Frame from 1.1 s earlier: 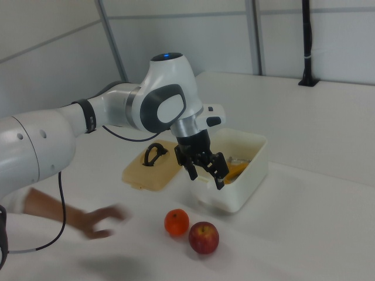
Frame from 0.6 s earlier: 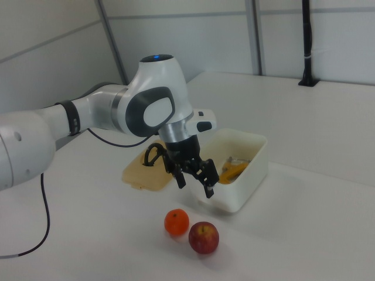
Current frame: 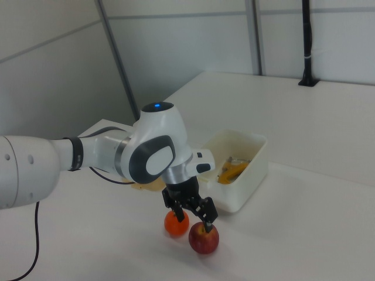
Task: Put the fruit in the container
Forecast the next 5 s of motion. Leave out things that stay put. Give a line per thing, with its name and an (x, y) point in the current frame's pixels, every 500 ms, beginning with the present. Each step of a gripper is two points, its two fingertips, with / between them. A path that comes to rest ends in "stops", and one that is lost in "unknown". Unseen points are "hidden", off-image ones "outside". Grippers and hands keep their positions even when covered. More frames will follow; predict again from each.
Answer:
red apple: (204, 238) (205, 233) (205, 228) (210, 195) (216, 166) (222, 176) (226, 183) stops
orange: (176, 222) (176, 222) (176, 222) (176, 222) (176, 222) (176, 222) (176, 222) (176, 222) (177, 220) (180, 215) (177, 191)
gripper: (209, 229)/(184, 220) (219, 240)/(194, 232) (220, 236)/(197, 230) (218, 184)/(196, 176) (230, 169)/(210, 159) (221, 167)/(200, 156) (197, 202)/(175, 192) (188, 223)/(165, 215) (184, 232)/(163, 227) (184, 224)/(168, 220) (184, 202)/(167, 198)

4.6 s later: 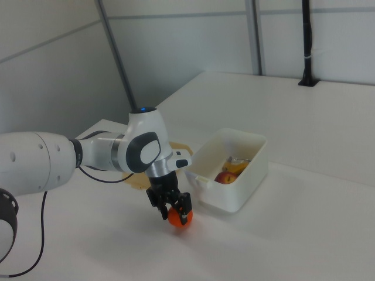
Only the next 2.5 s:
orange: (180, 215) (177, 187) (184, 170) (206, 169) (207, 174) (205, 180)
gripper: (185, 223)/(168, 219) (182, 199)/(165, 195) (190, 169)/(173, 163) (213, 168)/(195, 162) (208, 176)/(184, 167) (205, 181)/(179, 174)

